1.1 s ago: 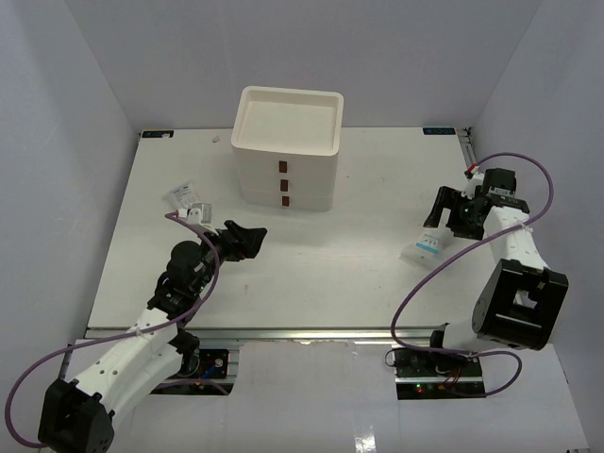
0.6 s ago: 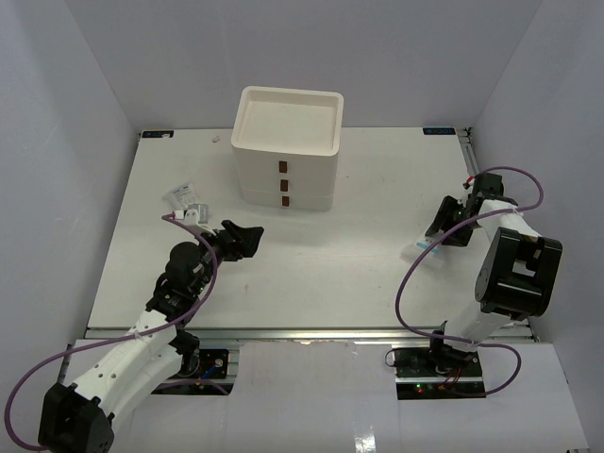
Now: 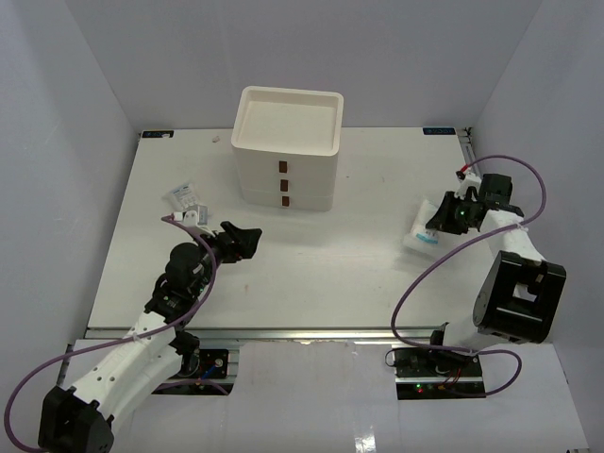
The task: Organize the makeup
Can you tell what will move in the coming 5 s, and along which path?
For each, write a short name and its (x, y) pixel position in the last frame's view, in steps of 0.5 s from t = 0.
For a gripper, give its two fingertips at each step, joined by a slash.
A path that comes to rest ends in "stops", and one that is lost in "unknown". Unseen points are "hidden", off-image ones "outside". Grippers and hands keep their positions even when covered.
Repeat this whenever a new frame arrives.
white and blue cotton pad packet: (424, 226) (359, 143) (323, 121) stops
white and blue cotton pad packet: (188, 202) (188, 202) (188, 202) (188, 202) (188, 202) (188, 202) (186, 203) (207, 153) (253, 112) (265, 117) (267, 120)
robot's left gripper: (236, 231)/(259, 229) (230, 228)/(254, 224) (225, 226)/(251, 220) (215, 223)/(240, 213) (189, 213)/(205, 195) (174, 209)/(191, 191) (185, 204)/(189, 200) (177, 158)/(181, 155) (254, 116)/(258, 115) (251, 119)/(273, 115) (222, 138)/(249, 141)
robot's right gripper: (426, 226)/(429, 226) (355, 144)/(356, 143) (318, 118)/(326, 115) (321, 110)/(340, 102) (355, 202)/(362, 183) (367, 206)/(371, 187) (367, 206)/(371, 187) (367, 206)/(371, 187) (369, 205)/(373, 187) (370, 207)/(377, 189) (388, 196)/(408, 181)

